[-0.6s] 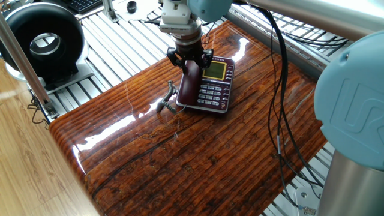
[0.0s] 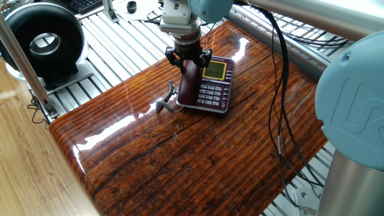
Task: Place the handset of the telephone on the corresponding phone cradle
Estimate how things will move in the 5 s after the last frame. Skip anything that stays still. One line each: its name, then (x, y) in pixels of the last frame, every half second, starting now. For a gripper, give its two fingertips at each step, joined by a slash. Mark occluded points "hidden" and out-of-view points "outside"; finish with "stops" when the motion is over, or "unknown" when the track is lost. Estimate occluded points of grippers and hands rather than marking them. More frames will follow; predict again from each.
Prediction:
gripper: (191, 74)/(191, 74) (191, 72)/(191, 72) (192, 72)/(191, 72) (196, 73)/(188, 73) (195, 73)/(188, 72) (196, 73)/(186, 72) (198, 72)/(186, 72) (199, 72)/(185, 71) (199, 72)/(184, 71) (201, 72)/(183, 71) (202, 72)/(183, 71)

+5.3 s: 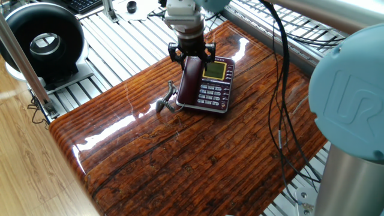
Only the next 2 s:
gripper: (205, 70)/(184, 69) (203, 62)/(181, 61) (192, 50)/(191, 50) (183, 44)/(183, 44) (179, 34)/(179, 34)

